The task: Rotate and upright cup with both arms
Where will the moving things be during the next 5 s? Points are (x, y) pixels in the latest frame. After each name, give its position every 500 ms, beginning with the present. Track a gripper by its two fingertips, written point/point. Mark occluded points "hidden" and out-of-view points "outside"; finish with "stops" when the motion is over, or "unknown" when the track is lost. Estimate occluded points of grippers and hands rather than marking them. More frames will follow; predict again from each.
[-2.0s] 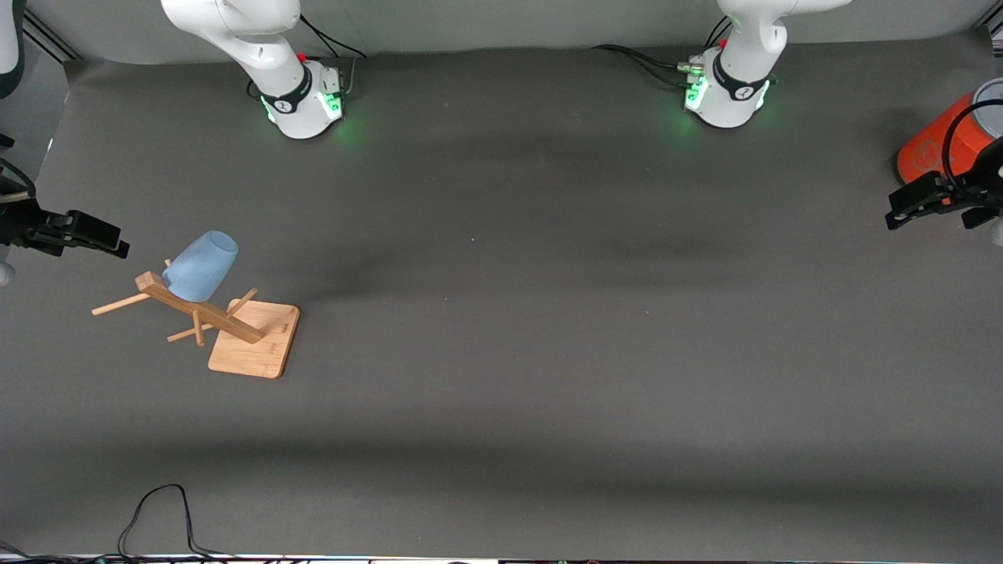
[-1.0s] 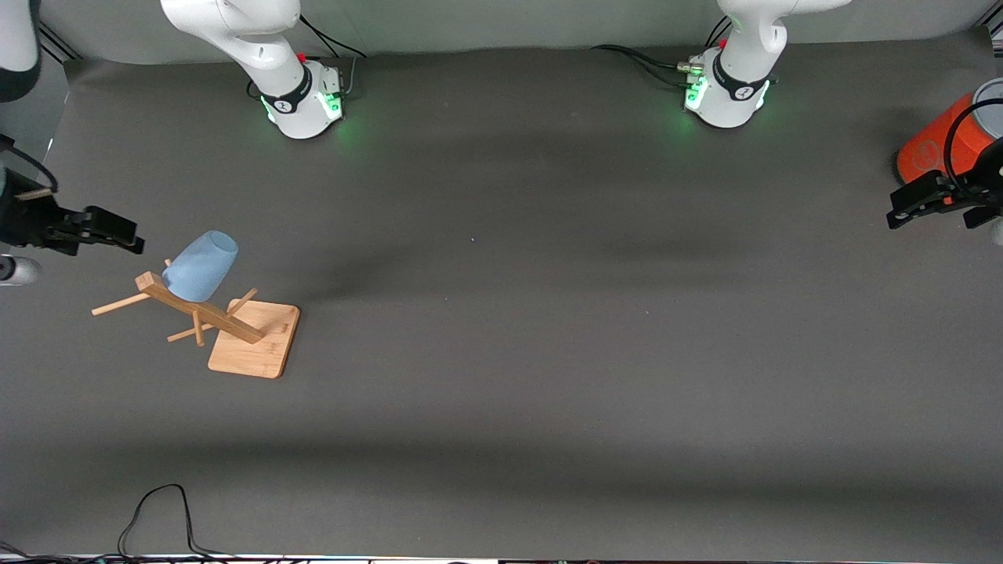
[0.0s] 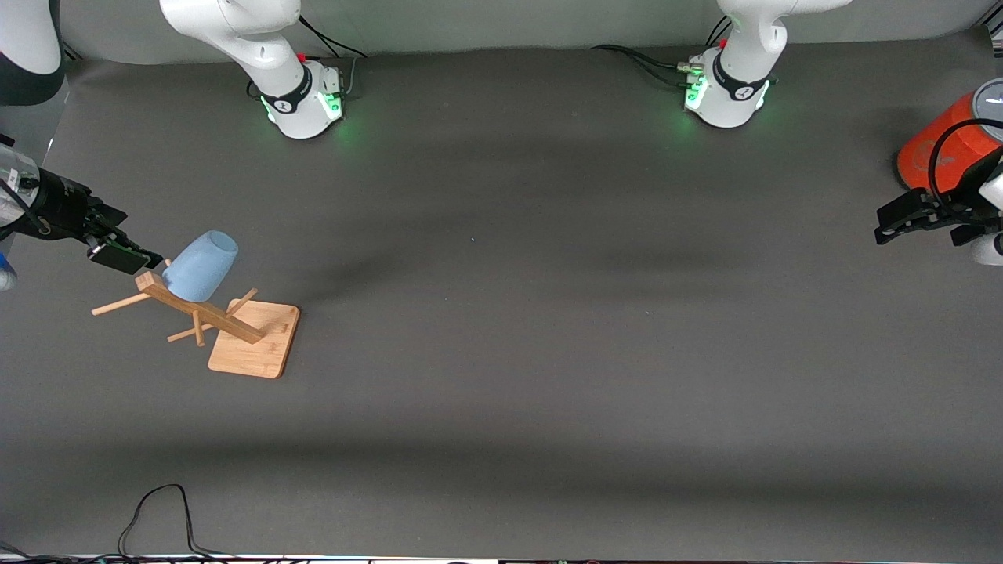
light blue cup: (201, 266) (202, 267) (203, 267) (204, 268) (207, 265) (239, 247) (296, 217) (373, 196) (479, 199) (530, 220) (542, 242)
robot's right gripper: (124, 221)/(156, 261) (143, 220)/(168, 263) (181, 246)/(202, 286) (194, 253)/(212, 289) (196, 255)/(212, 287) (206, 238)/(227, 269) (246, 207)/(270, 237) (361, 183)/(383, 216) (477, 182)/(489, 218) (527, 206)/(527, 240) (538, 230)/(536, 261)

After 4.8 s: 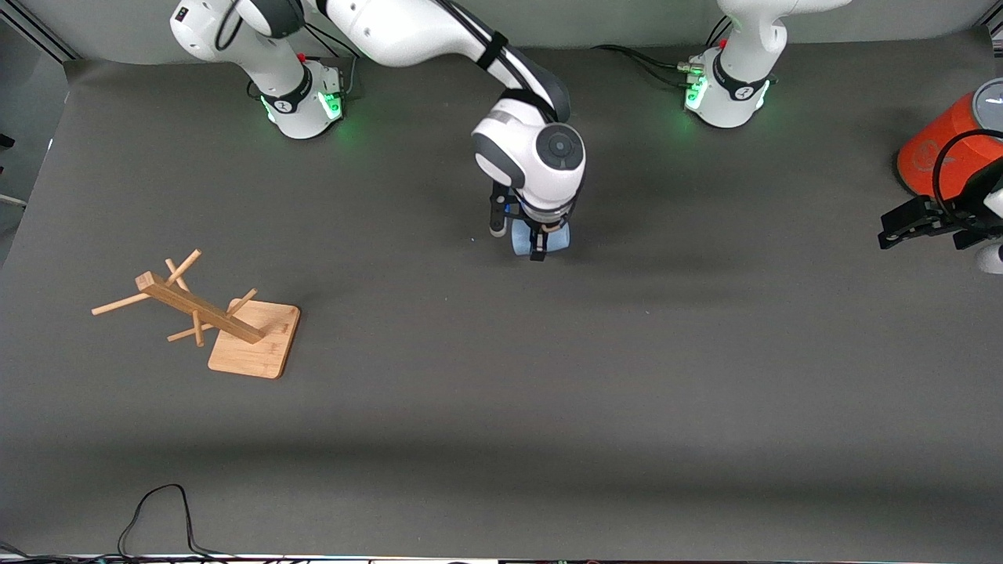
light blue cup: (541, 237) (544, 247) (546, 257) (545, 267) (546, 280) stops
robot's left gripper: (884, 243)/(954, 243) (884, 243)/(954, 243) (884, 243)/(954, 244) (880, 243)/(950, 243) (875, 244)/(945, 243) (811, 251)/(875, 238) (680, 263)/(737, 246) (584, 271)/(629, 249) (525, 280)/(563, 255) (510, 283)/(545, 263) (531, 276)/(548, 267)
robot's right gripper: (535, 220)/(533, 252) (540, 237)/(538, 267) (539, 238)/(537, 274) (538, 232)/(535, 271) (470, 204)/(475, 254) (327, 212)/(352, 261) (163, 209)/(205, 240) (55, 229)/(109, 238) (54, 250)/(114, 250) (56, 252)/(116, 252) (63, 253)/(123, 251)

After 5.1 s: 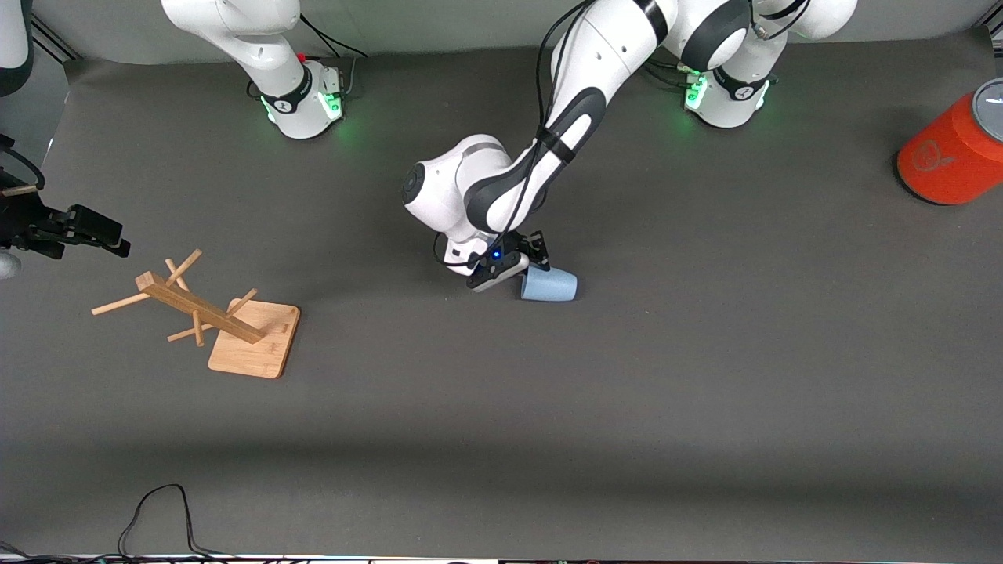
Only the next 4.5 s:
light blue cup: (549, 284) (554, 287) (580, 290) (706, 290) (725, 278) (652, 261) (602, 250) stops
robot's left gripper: (534, 275)/(547, 267) (544, 268)/(547, 266) (582, 270)/(586, 270) (727, 289)/(732, 289) (763, 266)/(767, 266) (657, 260)/(660, 259) (615, 241)/(619, 241) (598, 243)/(616, 242) (612, 255)/(658, 251) (761, 275)/(818, 264)

